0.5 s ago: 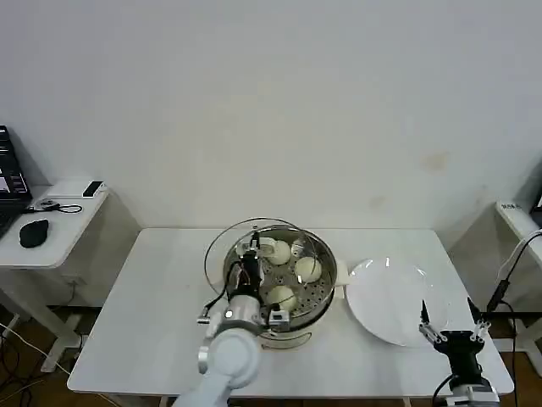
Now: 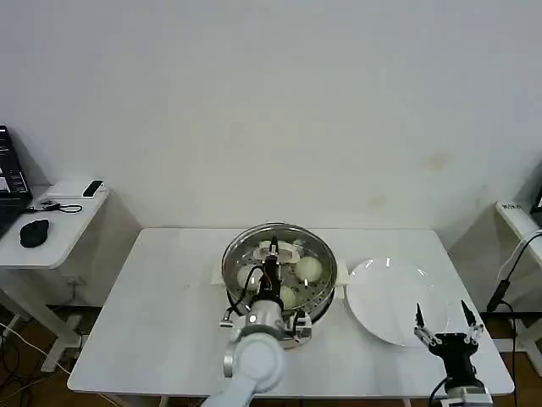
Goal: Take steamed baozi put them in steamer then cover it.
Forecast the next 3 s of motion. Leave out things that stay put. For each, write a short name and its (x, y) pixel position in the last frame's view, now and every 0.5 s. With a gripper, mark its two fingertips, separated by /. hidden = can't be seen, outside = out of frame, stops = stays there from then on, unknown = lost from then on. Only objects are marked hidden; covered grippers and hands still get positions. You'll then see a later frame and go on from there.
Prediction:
robot's left gripper: (281, 242)/(281, 242) (286, 246)/(286, 246) (285, 237)/(285, 258) (279, 240)/(281, 262) (234, 244)/(250, 264) (153, 281)/(189, 289) (136, 313)/(173, 312)
robot's right gripper: (422, 300)/(460, 298) (418, 302)/(455, 300) (414, 303)/(451, 299) (409, 305)/(446, 301) (407, 306)/(444, 303) (391, 319)/(424, 315) (382, 327)/(415, 321)

